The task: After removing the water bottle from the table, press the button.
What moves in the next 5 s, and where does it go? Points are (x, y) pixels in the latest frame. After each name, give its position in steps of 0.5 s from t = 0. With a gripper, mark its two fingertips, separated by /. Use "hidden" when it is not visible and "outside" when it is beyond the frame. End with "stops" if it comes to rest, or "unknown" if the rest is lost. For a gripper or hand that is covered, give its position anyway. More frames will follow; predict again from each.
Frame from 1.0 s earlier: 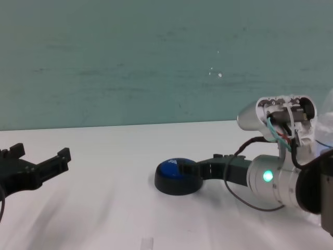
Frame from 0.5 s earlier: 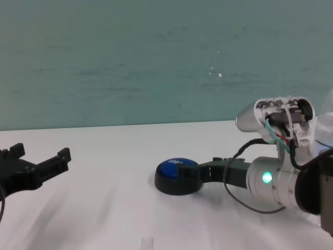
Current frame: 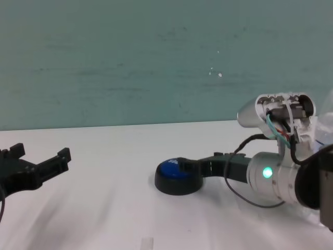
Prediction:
right gripper: (178, 165)/(180, 161) (176, 160)/(178, 157) (174, 168)/(176, 165) (173, 169)/(175, 166) (173, 161)/(175, 158) (167, 156)/(169, 153) (165, 158)/(168, 155) (168, 166)/(171, 162) (179, 170)/(182, 166) (194, 172)/(198, 168) (196, 173)/(200, 170)

